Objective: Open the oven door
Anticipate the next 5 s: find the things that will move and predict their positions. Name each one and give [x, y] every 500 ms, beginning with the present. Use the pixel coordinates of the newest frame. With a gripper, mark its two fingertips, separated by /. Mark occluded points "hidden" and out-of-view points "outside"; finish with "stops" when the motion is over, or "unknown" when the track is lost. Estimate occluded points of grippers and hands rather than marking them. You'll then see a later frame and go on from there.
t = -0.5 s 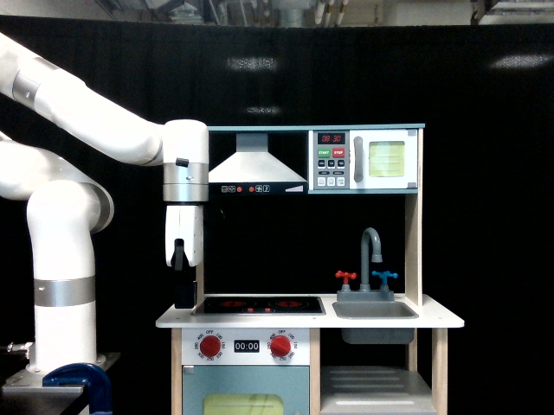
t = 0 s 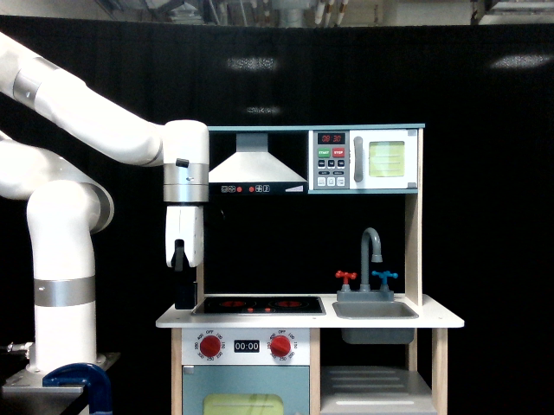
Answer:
gripper: [186, 306]/[186, 306] [193, 297]/[187, 303] [214, 288]/[219, 296] [256, 263]/[284, 270] [299, 241]/[341, 247] [334, 226]/[378, 232] [344, 214]/[387, 220] [340, 202]/[381, 208] [338, 195]/[379, 200] [339, 180]/[379, 185] [339, 165]/[378, 171]

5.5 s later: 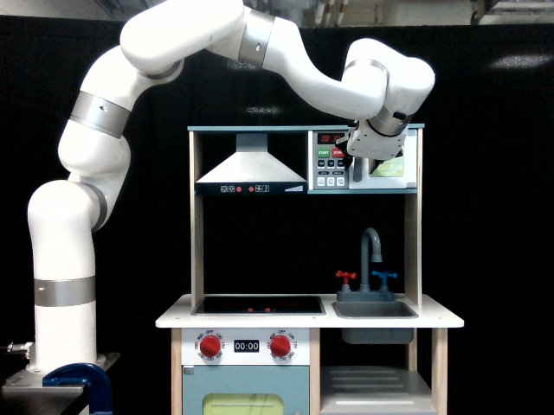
white toy microwave oven door: [383, 159] [384, 159] [385, 159] [386, 159] [390, 158] [397, 157] [408, 156] stops
gripper: [352, 164]/[364, 166] [361, 166]/[361, 166] [361, 166]/[361, 166] [361, 165]/[361, 165] [372, 165]/[372, 165] [395, 168]/[395, 168] [411, 172]/[411, 172] [400, 168]/[430, 172] [391, 168]/[434, 174] [386, 168]/[429, 174] [367, 174]/[411, 180]

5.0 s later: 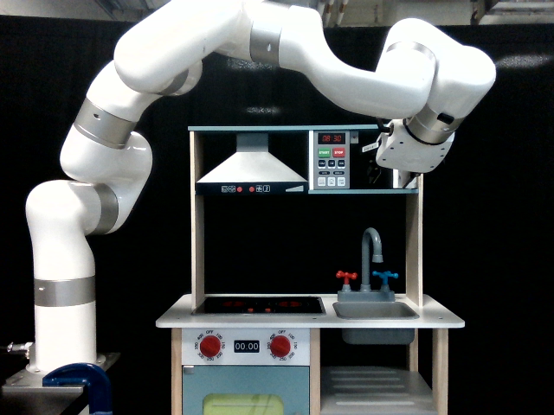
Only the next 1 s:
gripper: [367, 174]/[411, 180] [352, 186]/[398, 192] [347, 189]/[394, 195]

